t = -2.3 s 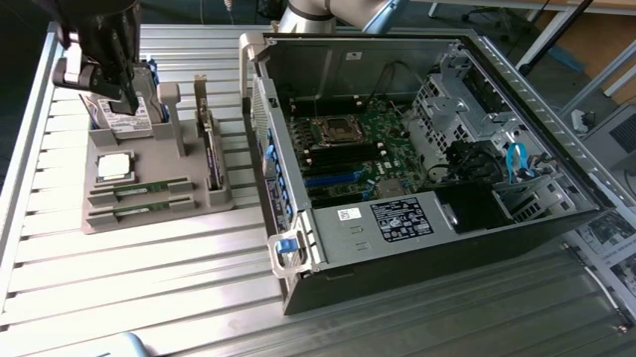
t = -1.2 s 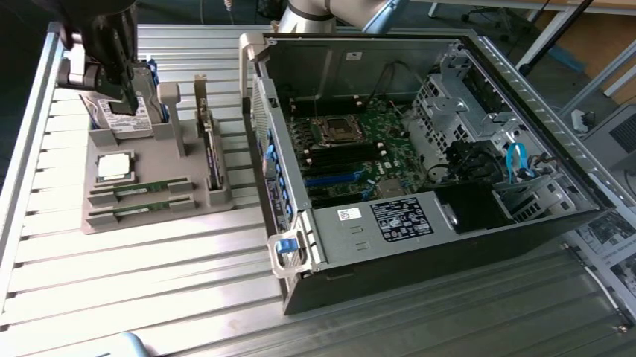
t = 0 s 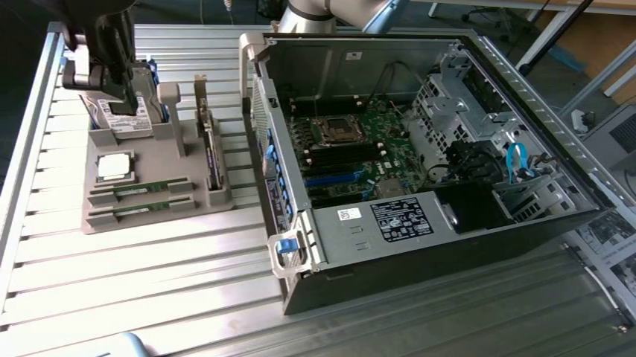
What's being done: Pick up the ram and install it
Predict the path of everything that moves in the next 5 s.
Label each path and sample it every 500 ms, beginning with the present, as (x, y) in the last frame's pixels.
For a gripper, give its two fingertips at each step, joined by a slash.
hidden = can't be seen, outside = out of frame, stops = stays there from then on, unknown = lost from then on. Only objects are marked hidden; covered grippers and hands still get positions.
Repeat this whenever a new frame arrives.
gripper: (127, 108)/(127, 109) (127, 108)/(127, 109) (127, 108)/(127, 109) (128, 104)/(126, 113) (128, 102)/(126, 116) (128, 103)/(125, 116) (128, 105)/(126, 119) (129, 107)/(126, 121) (130, 110)/(127, 124) stops

